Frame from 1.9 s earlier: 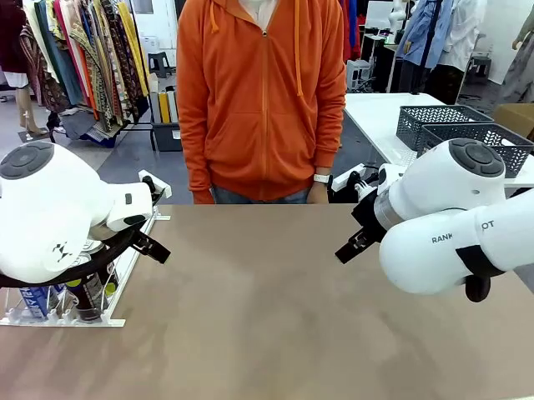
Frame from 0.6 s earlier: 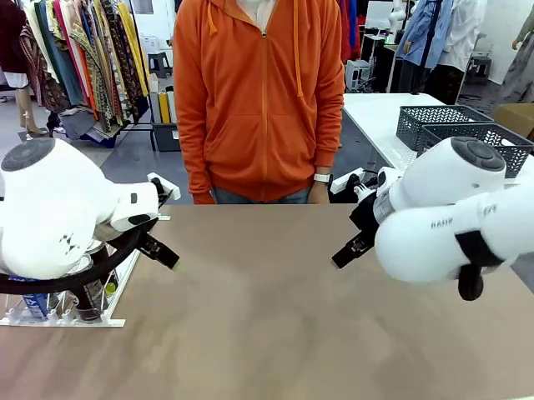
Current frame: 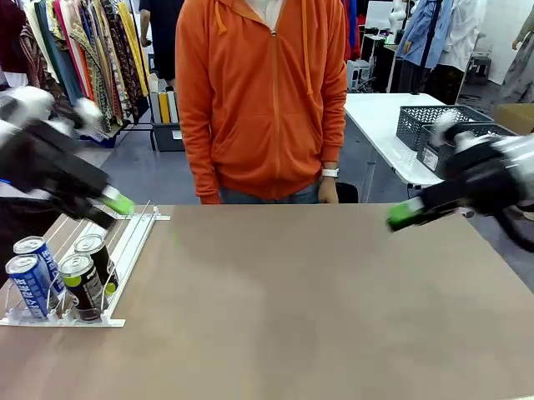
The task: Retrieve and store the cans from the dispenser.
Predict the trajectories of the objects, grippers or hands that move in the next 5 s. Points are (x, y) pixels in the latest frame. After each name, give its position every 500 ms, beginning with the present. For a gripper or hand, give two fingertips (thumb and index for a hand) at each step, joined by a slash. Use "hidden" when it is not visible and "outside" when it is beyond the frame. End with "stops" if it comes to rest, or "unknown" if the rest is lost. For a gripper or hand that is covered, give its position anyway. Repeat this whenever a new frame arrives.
dark gray plastic basket: (475, 151) (475, 151) (475, 151) (480, 155) (436, 206) (403, 249) (407, 255) stops
hand on the left: outside (314, 210)/(309, 220) (430, 160)/(431, 170) (466, 150)/(470, 157) (399, 170)/(397, 187) (346, 189)/(339, 213) (308, 200)/(303, 218) (256, 209)/(252, 221) outside outside outside
hand on the right: (320, 202)/(326, 212) (375, 177)/(382, 185) (421, 126)/(418, 135) (432, 127)/(431, 132) (419, 164)/(425, 165) (410, 195)/(421, 194) (380, 197)/(388, 200) (342, 196)/(346, 206) (366, 203)/(368, 213) (367, 206)/(370, 216) (362, 208)/(364, 218)
robot's left gripper: (132, 214)/(117, 226) outside outside outside outside (3, 243)/outside (7, 243)/outside (46, 257)/outside (53, 271)/(5, 281) (53, 268)/(7, 277) (47, 271)/(18, 276)
robot's right gripper: (389, 229)/(389, 217) (517, 189)/outside (521, 198)/outside stops

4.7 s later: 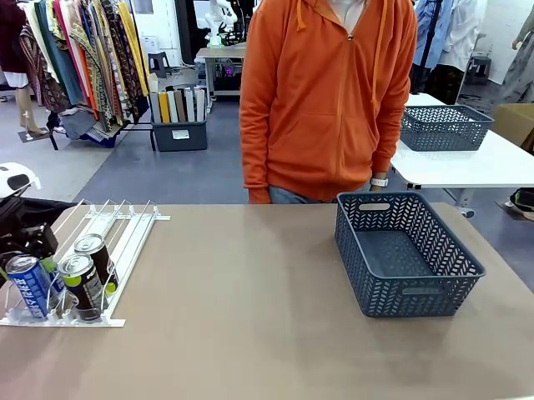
blue drink can: (32, 286) (33, 285) (13, 274) (1, 267) hidden (17, 229) (145, 241) (236, 267) (256, 295) stops
blue drink can: (40, 266) (40, 266) (31, 280) (25, 288) stops
hand on the right: (367, 207)/(370, 217) (358, 209)/(360, 219) (340, 205)/(344, 216) (330, 202)/(335, 213) (332, 203)/(337, 214) (335, 203)/(340, 214) stops
robot's left gripper: (50, 269)/(12, 276) (47, 271)/(18, 275) (30, 260)/outside outside outside (25, 202)/outside (179, 195)/(155, 188) (262, 276)/(241, 264) (271, 285)/(251, 273) (273, 279)/(247, 264) (237, 223)/(200, 210)

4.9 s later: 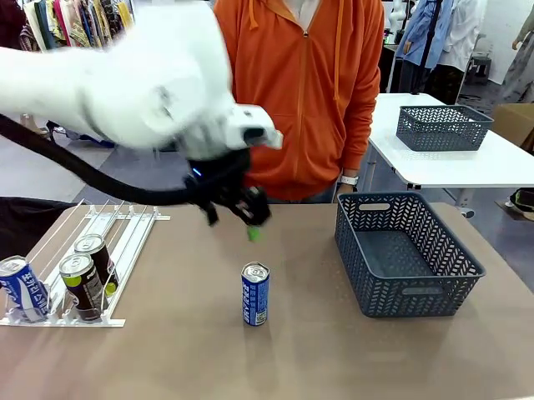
blue drink can: (255, 294) (255, 294) (255, 294) (256, 294) (354, 199) (376, 213) (398, 227) stops
hand on the left: outside (274, 181)/(272, 192) (266, 245)/(254, 258) (267, 265)/(268, 284) (364, 169)/(358, 188) (370, 172)/(365, 190) (376, 174)/(372, 192) (279, 198)/(274, 207) (269, 210)/(263, 219) stops
hand on the right: (336, 203)/(340, 213) (337, 204)/(341, 214) (338, 201)/(342, 212) (339, 200)/(343, 211) outside outside (360, 202)/(364, 212) (367, 208)/(369, 218) stops
robot's left gripper: (256, 239)/(218, 224) (87, 169)/(64, 181) outside outside outside outside (17, 193)/outside outside (3, 225)/outside (36, 258)/outside (43, 281)/outside

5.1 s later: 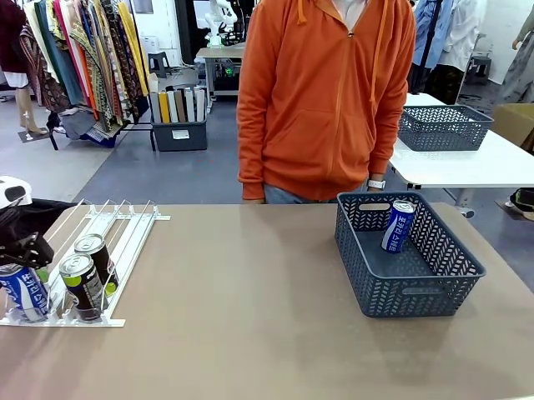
blue drink can: (24, 288) (24, 288) (22, 280) (8, 239) (1, 226) (21, 209) (126, 210) (241, 248) (267, 285) stops
hand on the left: (266, 212)/(261, 223) (249, 212)/(244, 222) (239, 212)/(235, 222) outside outside outside outside outside outside outside outside
hand on the right: (364, 207)/(367, 217) (346, 209)/(350, 219) (338, 207)/(342, 217) (334, 204)/(339, 215) stops
robot's left gripper: (44, 281)/outside (40, 283)/(4, 291) (37, 279)/(5, 285) (2, 231)/outside outside outside (141, 172)/(113, 174) (271, 257)/(248, 250) (278, 285)/(257, 274) (276, 282)/(253, 271) (279, 246)/(241, 234)

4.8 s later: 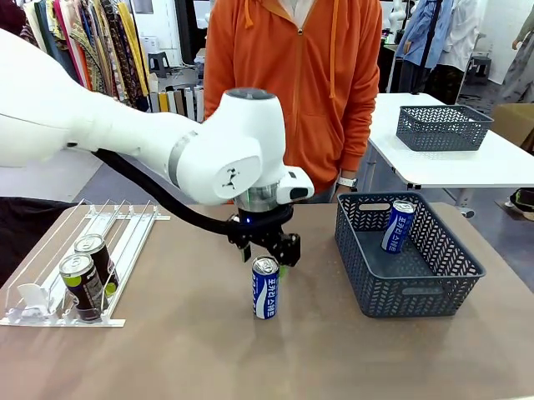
blue drink can: (398, 227) (398, 227) (398, 227) (398, 227) (398, 227) (398, 227) (398, 227) (398, 227) (398, 227) (398, 226) (409, 209)
blue drink can: (265, 288) (265, 288) (265, 288) (327, 237) (368, 215) (367, 226) (367, 226) (367, 226) (367, 226) (367, 226) (383, 211)
dark gray plastic basket: (407, 255) (407, 255) (407, 255) (407, 255) (407, 255) (407, 255) (407, 255) (407, 255) (407, 255) (408, 255) (423, 235)
hand on the left: outside outside (278, 259)/(279, 276) (341, 213)/(336, 228) (368, 187)/(360, 202) (313, 190)/(307, 200) (267, 199)/(262, 207) (281, 201)/(277, 211) (313, 193)/(308, 203) (337, 192)/(333, 210) (361, 188)/(363, 214)
hand on the right: (333, 204)/(338, 214) (334, 201)/(338, 212) (334, 198)/(339, 209) outside outside (362, 207)/(365, 217) (365, 209)/(368, 219) (378, 203)/(383, 212) (398, 192)/(408, 201) (411, 191)/(422, 196) (413, 183)/(421, 182)
robot's left gripper: (281, 274)/(250, 260) (225, 186)/(188, 187) (48, 150)/(37, 185) outside outside outside (28, 185)/(5, 220) (54, 224)/outside (68, 235)/(18, 228) (72, 245)/(23, 240) (95, 274)/(50, 273)

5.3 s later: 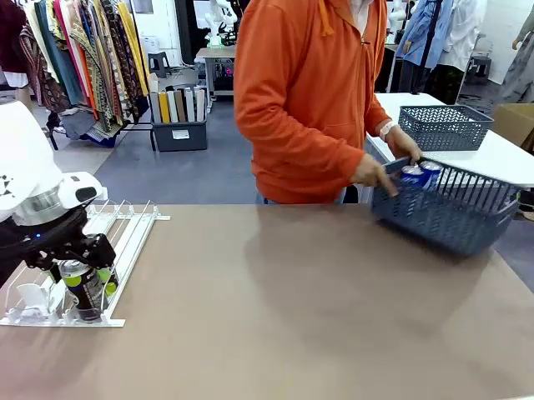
blue drink can: (426, 184) (431, 153) (444, 147) (449, 145) stops
blue drink can: (407, 189) (434, 160) (450, 153) (456, 150) stops
black and green drink can: (83, 288) (83, 287) (83, 284) (53, 249) (27, 219) (17, 208) (108, 215) (293, 266) (289, 283) stops
black and green drink can: (97, 266) (97, 266) (97, 265) (87, 280) (82, 289) stops
dark gray plastic basket: (446, 206) (462, 161) (474, 155) (478, 152) stops
dark gray plastic basket: (444, 128) (444, 128) (444, 128) (444, 128) (444, 128) (444, 128) (444, 128) (444, 128) (444, 128) (444, 128) (451, 95)
hand on the left: (385, 172)/(395, 195) (431, 152)/(440, 165) (447, 144)/(455, 161) (373, 177)/(373, 191) (300, 207)/(294, 216) (266, 214)/(261, 223) (267, 214)/(262, 223) outside (350, 187)/(346, 197) (420, 119)/(422, 129) (432, 93)/(431, 104)
hand on the right: (415, 160)/(420, 158) (406, 134)/(411, 133) (419, 131)/(423, 128) (388, 173)/(393, 175) (364, 202)/(369, 209) (364, 203)/(369, 212) (356, 201)/(362, 209) (350, 198)/(356, 203) (358, 157)/(366, 163) (401, 105)/(406, 105) (403, 80)/(407, 78)
robot's left gripper: (104, 280)/(61, 279) (105, 280)/(64, 280) (100, 281)/(72, 281) (74, 248)/(41, 249) (17, 182)/outside (21, 191)/outside (128, 171)/(96, 173) (309, 264)/(282, 252) (304, 285)/(281, 269) (303, 283)/(281, 268) (311, 279)/(278, 259)

